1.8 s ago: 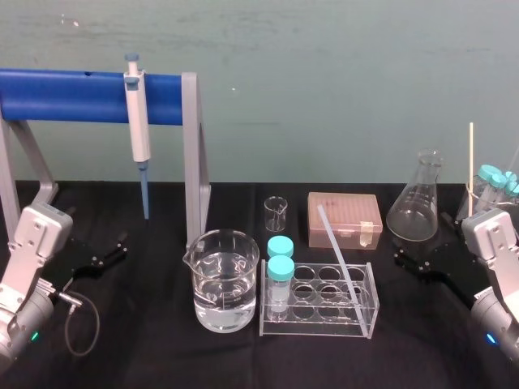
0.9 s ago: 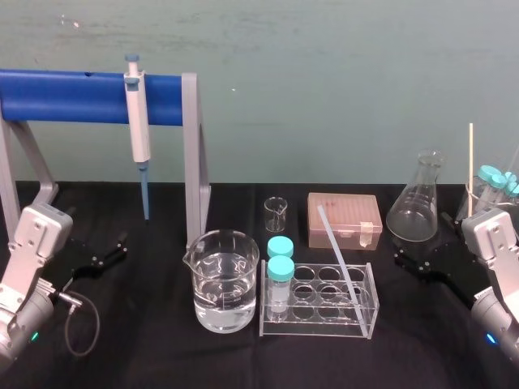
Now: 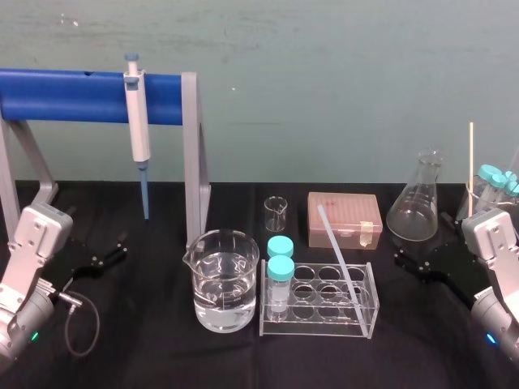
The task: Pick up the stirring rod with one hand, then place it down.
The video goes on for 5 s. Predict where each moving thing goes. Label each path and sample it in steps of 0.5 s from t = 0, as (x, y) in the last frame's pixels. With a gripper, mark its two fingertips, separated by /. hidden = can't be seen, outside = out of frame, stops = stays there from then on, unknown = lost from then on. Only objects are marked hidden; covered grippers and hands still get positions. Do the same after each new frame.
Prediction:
translucent white stirring rod: (343, 270) (343, 270) (343, 270) (343, 270) (343, 270) (343, 270) (343, 270) (344, 267) (347, 253) (350, 239) (355, 222)
robot's right gripper: (392, 238)/(437, 216) (397, 233)/(440, 212) (365, 252)/(398, 230) (326, 259)/(357, 232) (309, 253)/(340, 228) (308, 254)/(339, 229) (313, 249)/(334, 232) (323, 243)/(329, 238) (325, 242)/(328, 240) (331, 215)/(335, 212) (343, 200)/(346, 197)

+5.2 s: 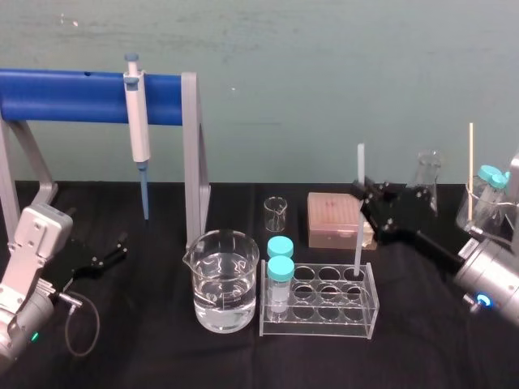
translucent white stirring rod: (360, 210) (374, 157) (373, 159) (372, 162) (370, 164) (368, 167) (368, 169) (367, 171) (365, 188) (364, 215) (360, 237)
robot's right gripper: (350, 184)/(354, 181) (366, 130)/(370, 128) (366, 132)/(370, 129) (365, 136)/(369, 133) (363, 138)/(367, 135) (359, 139)/(363, 136) (357, 141)/(361, 139) (358, 143)/(361, 140) (362, 160)/(365, 157) (358, 201)/(361, 198) (351, 211)/(353, 208)

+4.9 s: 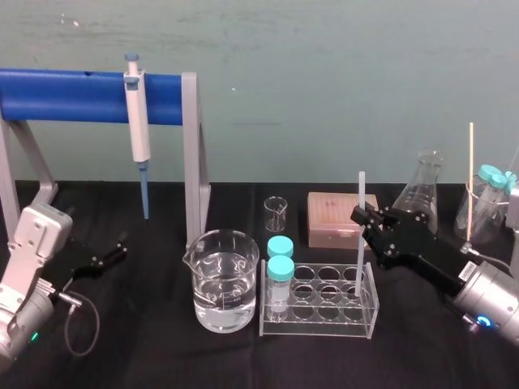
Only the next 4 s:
translucent white stirring rod: (361, 234) (355, 246) (352, 255) (351, 261) (347, 267) stops
robot's right gripper: (352, 209)/(355, 206) (345, 220)/(348, 217) (340, 229)/(343, 226) (337, 235)/(340, 233) (335, 235)/(340, 231) (325, 240)/(345, 223) (343, 217)/(380, 196) (391, 235)/(435, 228) (388, 241)/(432, 234)

